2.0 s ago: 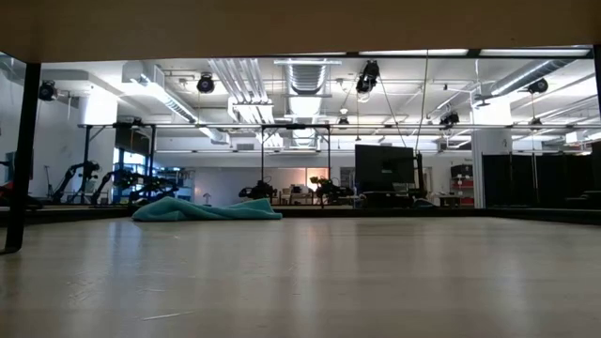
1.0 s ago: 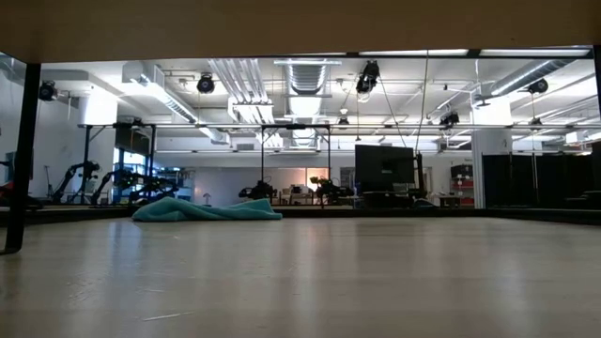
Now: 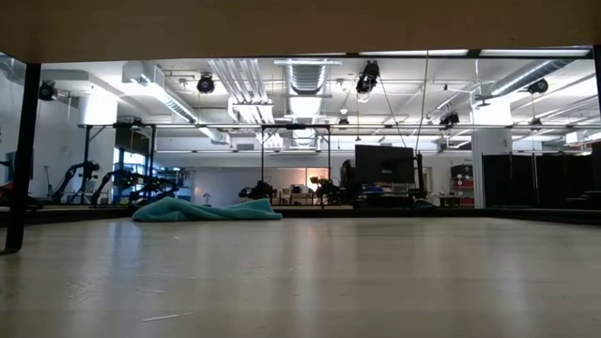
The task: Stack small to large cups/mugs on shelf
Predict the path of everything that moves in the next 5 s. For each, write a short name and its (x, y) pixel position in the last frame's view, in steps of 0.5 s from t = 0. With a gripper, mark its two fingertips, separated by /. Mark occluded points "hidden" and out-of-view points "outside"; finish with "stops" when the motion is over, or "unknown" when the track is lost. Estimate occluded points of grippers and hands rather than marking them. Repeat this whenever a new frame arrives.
left gripper: outside outside outside outside outside (135, 41)/(138, 38) (142, 54)/(145, 50) (148, 67)/(151, 63) stops
right gripper: outside outside outside outside outside (505, 21)/(510, 24) (503, 25)/(509, 29) (503, 26)/(508, 29) (500, 27)/(505, 30) (496, 30)/(501, 34) (491, 38)/(495, 42)

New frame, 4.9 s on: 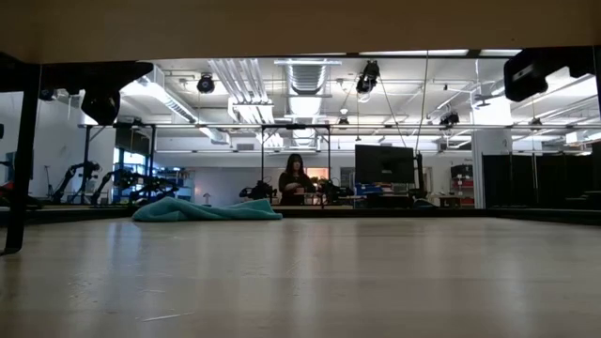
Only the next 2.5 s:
right gripper: (491, 37)/(496, 40) (489, 43)/(493, 48) (488, 50)/(491, 55) stops

